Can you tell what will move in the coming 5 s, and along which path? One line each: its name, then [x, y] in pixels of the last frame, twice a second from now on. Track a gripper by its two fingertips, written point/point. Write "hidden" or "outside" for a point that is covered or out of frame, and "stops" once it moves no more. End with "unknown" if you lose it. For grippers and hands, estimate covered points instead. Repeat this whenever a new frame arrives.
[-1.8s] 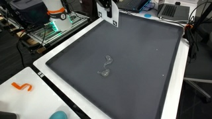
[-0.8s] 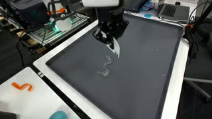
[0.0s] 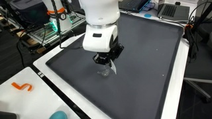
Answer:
white plastic scraper: [111, 64] [110, 66] [112, 71] [115, 75] [115, 78] [114, 79] [113, 79] [111, 77] [109, 76] [108, 75] [106, 74]
gripper: [110, 66]/[111, 65] [109, 67]/[110, 67] [111, 70]/[111, 70] [114, 77]/[115, 76] [114, 80]/[115, 79] [112, 80]/[112, 79] [112, 79]/[112, 79] [109, 79]/[110, 78] [107, 77]/[108, 77] [106, 75]/[106, 75] [104, 75]/[105, 74]

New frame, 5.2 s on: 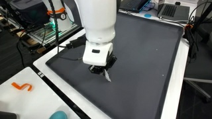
white plastic scraper: [106, 74] [103, 74] [100, 74] [98, 74] [95, 73] [92, 72] [88, 71] [81, 69] [74, 67] [68, 64] [64, 62]
clear gel blob: [104, 73] [102, 73] [100, 73] [98, 73] [95, 73] [93, 72] [89, 72] [82, 71] [76, 71] [71, 70] [69, 71]
gripper: [104, 74]/[104, 74] [102, 75]/[102, 74] [99, 75]/[100, 75] [97, 75]/[97, 74] [94, 74]/[95, 74] [91, 73]/[91, 73] [87, 72]/[88, 72] [83, 70]/[83, 70] [74, 68]/[74, 67] [60, 62]/[61, 62] [62, 62]/[63, 62]

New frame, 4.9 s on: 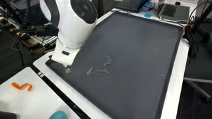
white plastic scraper: [64, 62] [67, 61] [77, 57] [94, 50] [103, 46] [106, 43] [111, 34] [117, 25] [119, 25] [121, 26] [122, 28]
gripper: [61, 62]/[62, 61] [65, 62]/[66, 62] [76, 59]/[77, 58] [95, 54]/[96, 53] [105, 50]/[106, 49] [106, 49]/[106, 48] [114, 36]/[114, 36] [119, 29]/[120, 29] [121, 28]/[121, 28] [122, 29]/[123, 29] [123, 32]/[123, 32]

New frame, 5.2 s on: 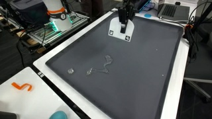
white plastic scraper: [122, 29] [121, 33] [118, 36] [116, 37] [112, 40] [107, 45] [100, 48] [91, 50] [83, 52] [77, 53] [72, 55]
gripper: [123, 33]/[123, 33] [123, 37]/[123, 37] [120, 39]/[121, 39] [118, 41]/[119, 41] [113, 45]/[113, 44] [107, 48]/[108, 48] [99, 50]/[99, 50] [89, 51]/[90, 51] [81, 54]/[82, 53] [76, 54]/[77, 54] [71, 55]/[72, 55]

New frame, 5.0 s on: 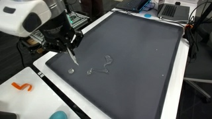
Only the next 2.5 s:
white plastic scraper: [72, 55] [70, 53] [73, 49] [78, 42] [83, 33] [88, 24]
gripper: [71, 55]/[72, 55] [69, 53]/[70, 53] [72, 50]/[73, 50] [78, 44]/[79, 44] [84, 37]/[85, 37] [88, 28]/[89, 28]

